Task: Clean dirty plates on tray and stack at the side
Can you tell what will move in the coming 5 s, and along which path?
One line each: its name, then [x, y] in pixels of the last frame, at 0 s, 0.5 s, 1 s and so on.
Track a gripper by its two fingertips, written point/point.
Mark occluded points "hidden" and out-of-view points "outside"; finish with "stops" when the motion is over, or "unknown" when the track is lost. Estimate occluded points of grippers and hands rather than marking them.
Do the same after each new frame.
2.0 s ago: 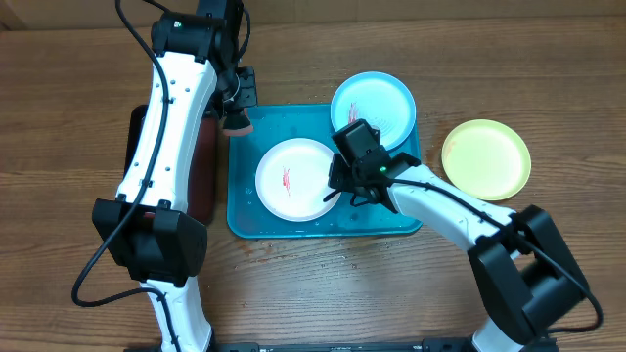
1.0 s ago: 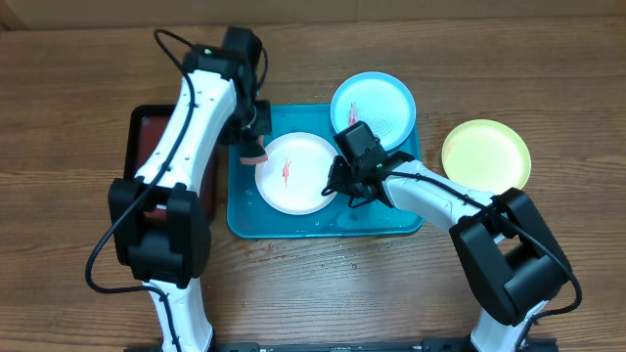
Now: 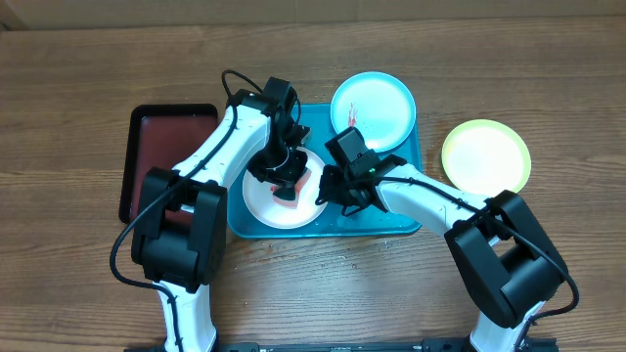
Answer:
pink and black sponge: [287, 195] [264, 189] [280, 191] [286, 196] [265, 200] [290, 204] [266, 194] [259, 190] [259, 187] [261, 210] [276, 195]
robot's left gripper: [290, 185]/[290, 185] [253, 173]/[253, 173] [281, 180]/[281, 180] [284, 188]/[284, 188] [257, 188]/[257, 188] [302, 199]/[302, 199] [259, 177]/[259, 177] [282, 202]/[282, 202] [274, 170]/[274, 170] [252, 209]/[252, 209] [292, 183]/[292, 183]

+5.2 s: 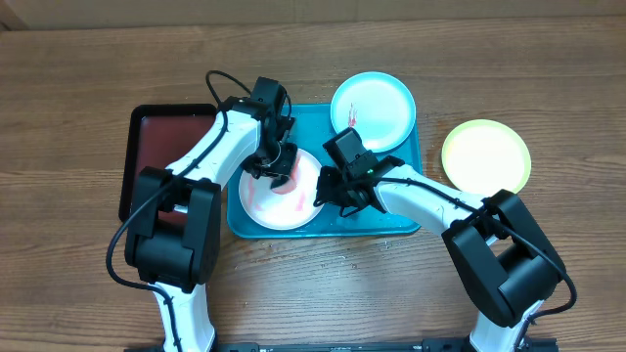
white plate: [282, 189] [281, 190] [303, 193] [333, 186] [345, 155] [358, 128] [360, 128] [399, 132] [473, 140] [490, 157] [486, 158]
pink and black sponge: [283, 183] [233, 163] [243, 147] [254, 155] stops
robot's left gripper: [276, 173]/[277, 173] [230, 146]/[230, 146] [239, 133]/[239, 133] [251, 142]/[251, 142] stops
robot's right gripper: [326, 192]/[326, 192] [325, 193]/[325, 193] [350, 195]/[350, 195] [380, 185]/[380, 185] [398, 164]/[398, 164] [411, 143]/[411, 143] [408, 146]/[408, 146] [435, 145]/[435, 145] [528, 174]/[528, 174] [516, 184]/[524, 193] [496, 161]/[505, 170]

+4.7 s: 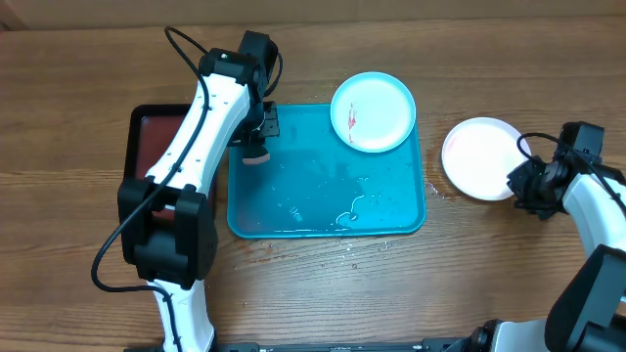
light blue plate: [373, 111] [373, 111] [373, 111] [373, 111] [373, 111] [373, 111] [373, 111] [373, 111] [373, 111] [371, 114] [361, 124]
robot's right gripper: [512, 186]/[519, 195] [466, 147]/[478, 155] [404, 130]/[442, 144] [404, 130]/[442, 144] [404, 130]/[442, 144] [404, 130]/[442, 144] [404, 130]/[442, 144] [404, 122]/[442, 136] [406, 108]/[435, 121] [407, 126]/[422, 139] [392, 140]/[400, 147]

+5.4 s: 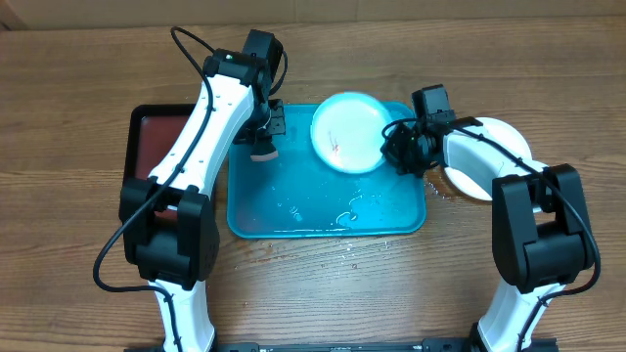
light blue plate: [353, 133] [336, 162] [324, 182] [326, 183] [317, 173] [310, 167] [304, 173] [299, 177] stops
pink and black sponge: [264, 153] [264, 152] [264, 152] [265, 150] [264, 155] [274, 167] [278, 179] [274, 186] [281, 192] [285, 184] [288, 185]
robot's left gripper: [261, 138]/[262, 138] [262, 138]/[262, 138] [262, 138]/[262, 138] [262, 138]/[262, 137] [262, 137]/[262, 137] [278, 155]/[278, 155] [278, 168]/[278, 168] [283, 180]/[283, 180] [277, 167]/[277, 167] [301, 178]/[301, 179] [270, 174]/[271, 174]
robot's right gripper: [384, 161]/[384, 161] [354, 199]/[372, 203] [358, 171]/[383, 166] [370, 173]/[370, 173] [355, 175]/[355, 175] [352, 176]/[352, 176] [345, 182]/[345, 182] stops

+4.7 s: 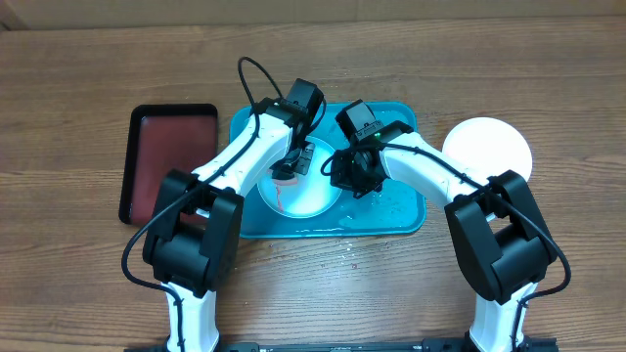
pink and black sponge: [284, 177] [291, 190] [285, 192] [270, 187] [291, 180] [285, 189] [283, 181] [285, 171] [274, 196] [282, 176] [271, 185]
robot's left gripper: [283, 164]/[283, 164] [286, 187]/[286, 187] [292, 170]/[292, 170] [271, 179]/[272, 179] [299, 171]/[299, 171] [269, 176]/[269, 176] [302, 171]/[302, 171] [277, 155]/[278, 155] [278, 199]/[278, 199] [279, 162]/[279, 162] [269, 173]/[270, 173]

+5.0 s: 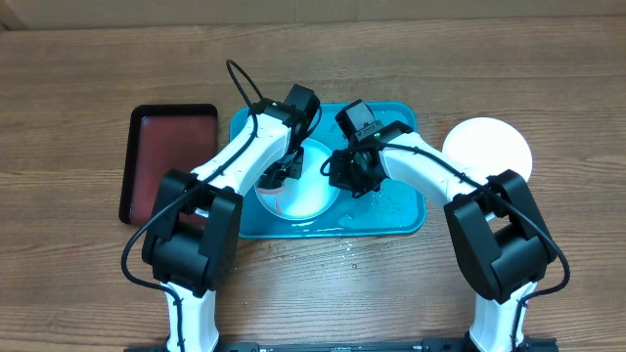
light blue plate: [297, 179] [295, 176] [293, 174] [298, 171] [328, 163] [358, 156] [377, 146] [373, 131] [354, 142] [332, 174] [322, 176]
pink and black sponge: [271, 185] [294, 200] [276, 171] [261, 146] [259, 142] [257, 139] stops
robot's left gripper: [269, 173]/[270, 173] [302, 190]/[302, 190] [269, 165]/[269, 165] [251, 122]/[251, 122] stops
robot's right gripper: [340, 183]/[340, 183] [336, 180]/[337, 180] [334, 181]/[334, 181] [329, 177]/[334, 178] [337, 181]/[337, 181] [392, 162]/[392, 162] [420, 155]/[420, 155] [418, 142]/[418, 142] [391, 167]/[391, 167] [352, 193]/[363, 196] [369, 158]/[371, 158]

